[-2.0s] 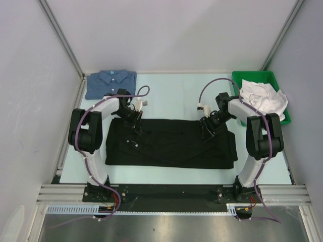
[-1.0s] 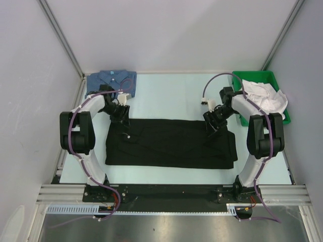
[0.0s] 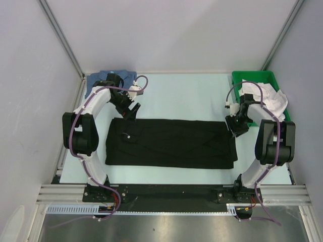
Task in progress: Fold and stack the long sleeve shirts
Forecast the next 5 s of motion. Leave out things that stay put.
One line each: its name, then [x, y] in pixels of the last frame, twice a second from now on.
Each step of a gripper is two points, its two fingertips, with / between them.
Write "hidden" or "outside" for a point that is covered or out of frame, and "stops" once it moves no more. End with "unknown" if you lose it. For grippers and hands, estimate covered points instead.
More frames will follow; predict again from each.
black long sleeve shirt: [170, 144] [170, 143] [170, 143] [170, 143] [170, 143] [170, 143] [170, 143] [170, 143] [170, 143] [171, 134] [168, 126]
robot's left gripper: [128, 112]/[135, 121] [126, 111]/[134, 120] [122, 115]/[130, 123] [121, 115]/[128, 124] [123, 135]/[127, 145] [117, 150]/[119, 161] [115, 150]/[118, 162] [119, 116]/[125, 127] [119, 114]/[126, 124] [114, 118]/[123, 125] [112, 118]/[122, 125]
robot's right gripper: [231, 137]/[236, 136] [232, 138]/[232, 138] [229, 133]/[233, 131] [226, 131]/[231, 130] [223, 148]/[225, 147] [222, 162]/[223, 161] [227, 163]/[228, 161] [224, 123]/[227, 121] [222, 123]/[225, 121] [218, 113]/[218, 113] [194, 81]/[194, 81]

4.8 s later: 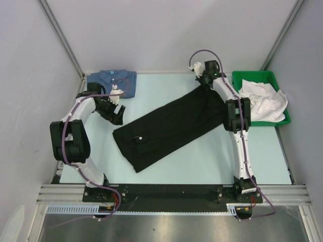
black long sleeve shirt: [172, 127] [161, 125] [160, 125] [160, 125] [160, 125] [169, 120] [178, 116] [178, 116] [178, 118] [179, 122] [179, 122]
robot's left gripper: [112, 117]/[122, 124] [110, 125]/[121, 132] [110, 127]/[120, 135] [118, 134]/[125, 142] [119, 138]/[126, 146] [119, 138]/[126, 146] [133, 133]/[137, 145] [145, 145]/[141, 158] [149, 150]/[148, 154] [158, 165]/[155, 170] [155, 136]/[154, 154]
robot's right gripper: [205, 86]/[205, 86] [174, 72]/[174, 72] [185, 75]/[193, 66] [197, 100]/[203, 99] [190, 113]/[194, 114] [199, 107]/[199, 107] [209, 110]/[218, 108] [194, 144]/[198, 139] [188, 152]/[191, 152] [196, 149]/[198, 149] [204, 129]/[214, 120]

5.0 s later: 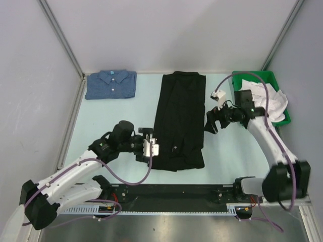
black long sleeve shirt: [179, 122] [179, 122] [179, 122] [179, 123] [179, 123] [179, 123] [179, 115] [180, 106] stops
robot's left gripper: [155, 136]/[154, 154] [154, 147]/[150, 164] [150, 156]/[145, 171] [152, 158]/[147, 171] [156, 160]/[150, 170] [155, 165]/[155, 165] [158, 146]/[158, 146] [165, 102]/[165, 102] [165, 101]/[165, 103] [148, 91]/[155, 100] [157, 116]/[161, 117]
robot's right gripper: [204, 129]/[214, 120] [206, 161]/[204, 149] [201, 165]/[198, 160] [201, 176]/[194, 167] [200, 171]/[195, 164] [192, 163]/[192, 163] [192, 148]/[192, 148] [192, 103]/[192, 103] [194, 105]/[194, 105] [201, 96]/[208, 88] [189, 115]/[191, 114]

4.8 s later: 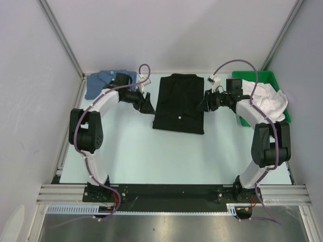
robot's left gripper: [150, 108]/[155, 113] [160, 118]/[164, 118] [157, 119]/[163, 119] [156, 119]/[163, 120] [156, 117]/[163, 118] [155, 113]/[162, 115] [163, 94]/[172, 99] [177, 93]/[185, 97] [177, 95]/[184, 99] [180, 99]/[183, 100] [180, 98]/[180, 98]
robot's right gripper: [197, 108]/[199, 107] [185, 118]/[187, 118] [197, 117]/[201, 118] [195, 114]/[199, 117] [193, 107]/[193, 107] [188, 94]/[188, 95] [198, 96]/[199, 97] [193, 103]/[193, 104] [192, 102]/[192, 102] [189, 103]/[189, 103] [186, 102]/[186, 102]

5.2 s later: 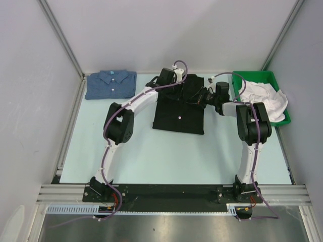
robot's left gripper: [178, 96]/[183, 98] [181, 99]/[186, 102] [181, 102]/[182, 102] [175, 96]/[180, 97] [157, 106]/[164, 107] [156, 104]/[162, 106] [161, 103]/[162, 103] [161, 99]/[163, 99] [158, 107]/[163, 109] [168, 125]/[173, 123] [154, 122]/[160, 120]
robot's right gripper: [186, 102]/[187, 102] [187, 102]/[187, 102] [187, 102]/[187, 102] [185, 105]/[186, 106] [198, 101]/[202, 102] [196, 108]/[200, 109] [199, 106]/[199, 106] [202, 104]/[202, 104] [195, 103]/[202, 104] [182, 121]/[188, 126] [192, 118]/[197, 123]

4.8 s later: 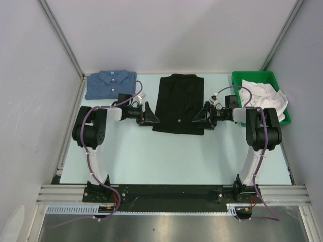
robot's left gripper: [155, 124]/[160, 121] [178, 114]/[183, 113] [167, 115]/[172, 112] [166, 116]/[172, 115] [168, 109]/[174, 109] [173, 116]/[177, 116] [162, 127]/[167, 124] [176, 103]/[181, 102] [159, 106]/[165, 103] [164, 120]/[167, 133] [172, 125]/[171, 131]
robot's right gripper: [192, 120]/[198, 126] [178, 110]/[183, 115] [184, 102]/[188, 109] [178, 100]/[181, 107] [186, 98]/[189, 106] [186, 107]/[187, 109] [194, 122]/[196, 125] [186, 99]/[188, 102] [191, 100]/[193, 103] [182, 103]/[184, 103] [178, 112]/[180, 113]

